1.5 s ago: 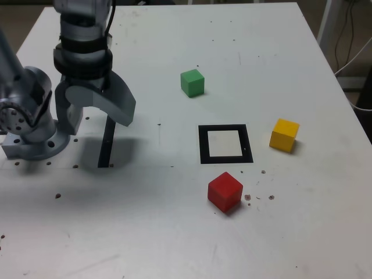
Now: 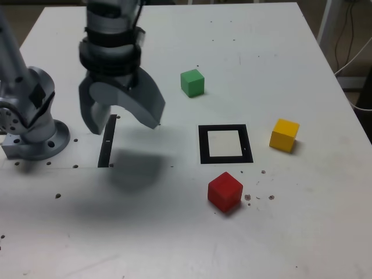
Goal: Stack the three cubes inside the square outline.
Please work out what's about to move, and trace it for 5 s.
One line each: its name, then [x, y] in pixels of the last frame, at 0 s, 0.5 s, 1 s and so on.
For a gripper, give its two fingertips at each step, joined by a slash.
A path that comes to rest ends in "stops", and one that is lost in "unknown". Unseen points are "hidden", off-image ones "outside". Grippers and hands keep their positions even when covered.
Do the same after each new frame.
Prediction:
gripper: [156, 138]/[103, 126] [188, 149]/[133, 135] [231, 170]/[172, 155] [252, 191]/[191, 174] [250, 191]/[191, 171] [259, 206]/[202, 173] [262, 205]/[211, 165] [258, 208]/[212, 165] [259, 219]/[214, 176] [255, 225]/[212, 184] [232, 212]/[208, 189]

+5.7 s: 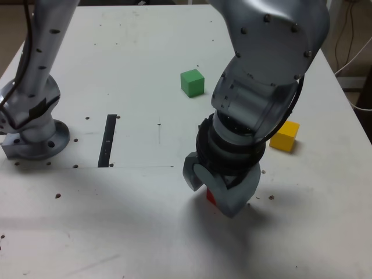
red cube: [223, 191] [219, 188] [217, 171] [215, 150] [219, 144] [221, 140] [223, 137] stops
gripper: [224, 201]/[208, 186] [224, 203]/[209, 188] [223, 182]/[205, 171] [221, 157]/[202, 149] [227, 153]/[208, 149] [229, 151]/[211, 148] [241, 147]/[213, 142] [257, 152]/[210, 144] [250, 136]/[200, 128] [257, 123]/[206, 115] [280, 125]/[228, 116]

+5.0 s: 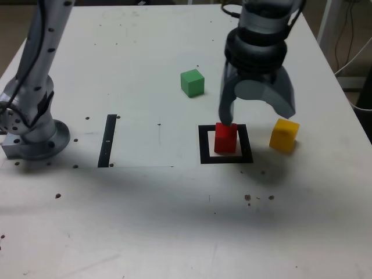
yellow cube: [284, 135] [284, 135] [284, 135] [284, 135] [284, 135] [284, 135] [284, 135] [284, 135] [282, 135] [277, 121] [261, 108]
gripper: [283, 125]/[230, 116] [300, 133]/[247, 122] [308, 131]/[256, 119] [311, 137]/[259, 120] [309, 143]/[259, 121] [313, 148]/[264, 126] [306, 154]/[265, 133] [288, 146]/[269, 137] [285, 147]/[270, 139] [285, 146]/[270, 139] [268, 122]/[252, 116]

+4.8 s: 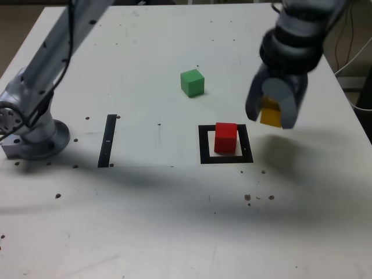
yellow cube: [273, 111] [242, 104] [232, 114] [230, 117] [227, 120] stops
gripper: [280, 124]/[264, 118] [250, 116]/[233, 111] [241, 126]/[224, 122] [237, 133]/[219, 129] [248, 136]/[215, 129] [264, 136]/[212, 126] [244, 106]/[192, 99] [217, 83]/[169, 78] [213, 71]/[170, 68] [215, 70]/[174, 67] [211, 70]/[171, 70]

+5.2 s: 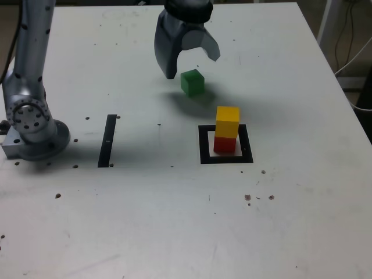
green cube: [192, 83] [192, 83] [192, 83] [192, 83] [192, 83] [191, 84] [189, 85] [195, 77] [206, 71] [222, 78] [229, 89]
gripper: [207, 71]/[168, 72] [207, 73]/[168, 75] [207, 82]/[169, 82] [207, 91]/[172, 91] [200, 94]/[174, 94] [190, 93]/[178, 93] [190, 93]/[178, 93] [192, 84]/[179, 85] [210, 80]/[195, 80] [227, 87]/[211, 86] [235, 100]/[218, 97]

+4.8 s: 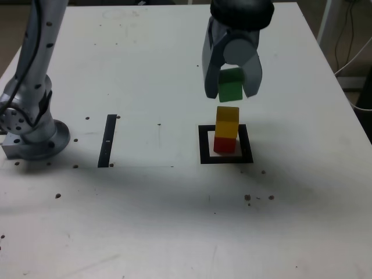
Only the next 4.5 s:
green cube: [230, 85] [228, 95] [227, 100] [229, 103] stops
gripper: [235, 95]/[218, 93] [232, 105]/[215, 102] [231, 111]/[214, 107] [251, 117]/[215, 109] [261, 119]/[211, 108] [264, 99]/[209, 90] [232, 81]/[177, 74] [172, 82]/[117, 76] [151, 107]/[98, 103] [140, 121]/[88, 117]

